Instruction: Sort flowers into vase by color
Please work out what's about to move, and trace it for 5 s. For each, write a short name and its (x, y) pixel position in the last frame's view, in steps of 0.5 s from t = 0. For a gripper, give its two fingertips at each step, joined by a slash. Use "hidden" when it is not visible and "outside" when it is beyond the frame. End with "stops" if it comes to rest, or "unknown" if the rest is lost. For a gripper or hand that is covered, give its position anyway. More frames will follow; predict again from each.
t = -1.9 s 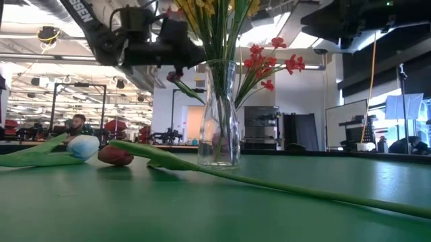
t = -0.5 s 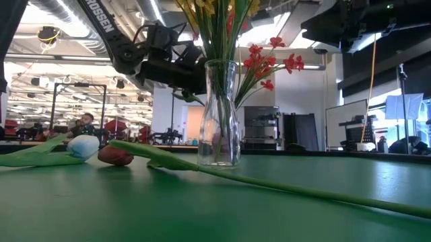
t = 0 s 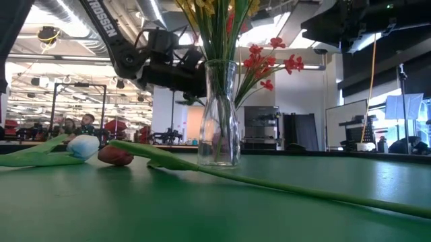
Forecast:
red blossom sprig: (218, 65) (219, 73) (217, 82) (217, 87) stops
pale blue tulip: (44, 154) (44, 154) (44, 154) (44, 154) (44, 154) (44, 154) (44, 154) (44, 154) (46, 154) (59, 130) (84, 40)
robot's left gripper: (226, 92)/(227, 91) (227, 99)/(228, 98) (225, 98)/(228, 96) (208, 99)/(214, 96) (186, 94)/(191, 91) (124, 99)/(127, 91) (46, 93)/(56, 78) outside outside outside (116, 9)/(116, 9)

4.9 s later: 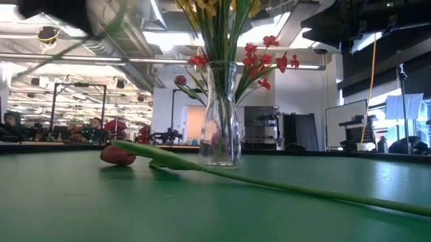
pale blue tulip: (84, 40) hidden hidden hidden hidden hidden (189, 17) (204, 30) (207, 44) (211, 57) (205, 63)
clear glass vase: (221, 115) (221, 115) (221, 115) (221, 115) (221, 115) (221, 115) (221, 115) (221, 115) (219, 114) (218, 114) (211, 114)
robot's left gripper: (94, 46)/(94, 46) outside outside outside outside outside outside outside outside (201, 15)/(201, 15) (202, 22)/(202, 22)

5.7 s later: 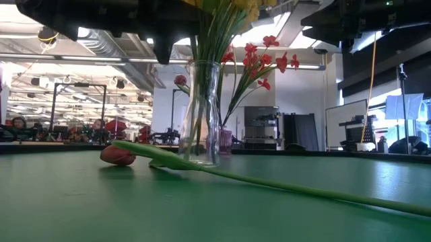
dark red tulip: (229, 176) (229, 176) (229, 176) (229, 176) (229, 176) (229, 176) (229, 176) (229, 176) (229, 176) (226, 176) (218, 174)
robot's left gripper: (213, 24)/(213, 19) (205, 22)/(205, 17) (178, 17)/(177, 8) (175, 33)/(173, 11) (150, 67)/(149, 50) (112, 56)/(113, 42) (116, 47)/(120, 35) (116, 47)/(121, 34) (115, 48)/(119, 36) (116, 47)/(121, 33) (117, 46)/(121, 32)
robot's right gripper: (300, 24)/(302, 33) (300, 24)/(302, 33) (300, 22)/(302, 32) (300, 21)/(302, 31) (301, 16)/(301, 27) (315, 1)/(306, 15) (314, 38)/(303, 52) (269, 78)/(263, 88) (270, 86)/(268, 94) (214, 146)/(220, 150) (209, 191)/(218, 181)

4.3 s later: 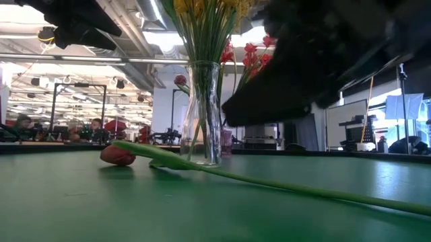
dark red tulip: (229, 176) (221, 175) (213, 173) (210, 147) (212, 110) hidden hidden hidden hidden (272, 17) (271, 16)
robot's left gripper: (116, 47)/(120, 35) (117, 46)/(121, 33) (117, 46)/(121, 32) (117, 46)/(121, 32) (117, 45)/(121, 30) (120, 41)/(124, 27) (132, 7)/outside outside outside outside outside
robot's right gripper: (229, 110)/(233, 120) (196, 182)/(206, 178) (216, 195)/(223, 186) (254, 207)/(253, 207) (281, 69)/(281, 69) outside outside outside outside outside outside

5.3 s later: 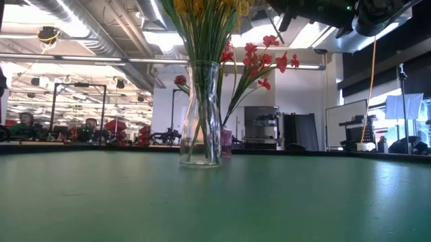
dark red tulip: (269, 15) (265, 16) (262, 18) (259, 18) (259, 18) (259, 18) (257, 19) (250, 21) (244, 24) stops
robot's right gripper: outside outside outside outside outside outside outside outside/(242, 10) (243, 13)/(243, 23) (241, 20)/(241, 23) (239, 18)/(239, 18)

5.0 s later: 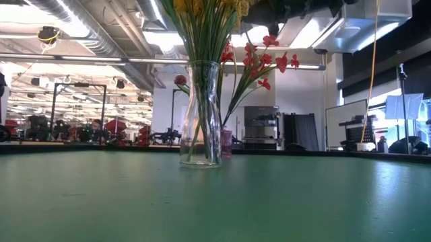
red blossom sprig: (217, 87) (217, 87) (217, 87) (217, 87) (217, 87) (216, 87) (215, 87) (209, 87) (205, 87) (206, 89) (207, 91)
dark red tulip: (243, 22) (259, 27) (275, 33) (274, 47) (257, 64) (238, 72) (229, 76) (225, 80) (221, 84) (220, 92) (219, 97)
robot's left gripper: outside outside outside (201, 9)/(204, 5) (204, 16)/(207, 12) (204, 17)/(206, 13) (203, 18)/(206, 15) (203, 21)/(206, 17) (203, 28)/(205, 25) stops
robot's right gripper: (239, 18)/(239, 18) outside (279, 11)/(279, 11) (271, 56)/(271, 56) (248, 80)/(248, 80) (232, 83)/(232, 83) (225, 86)/(225, 86) (223, 86)/(223, 86) (220, 91)/(220, 91) (221, 100)/(221, 100) (222, 107)/(222, 107)

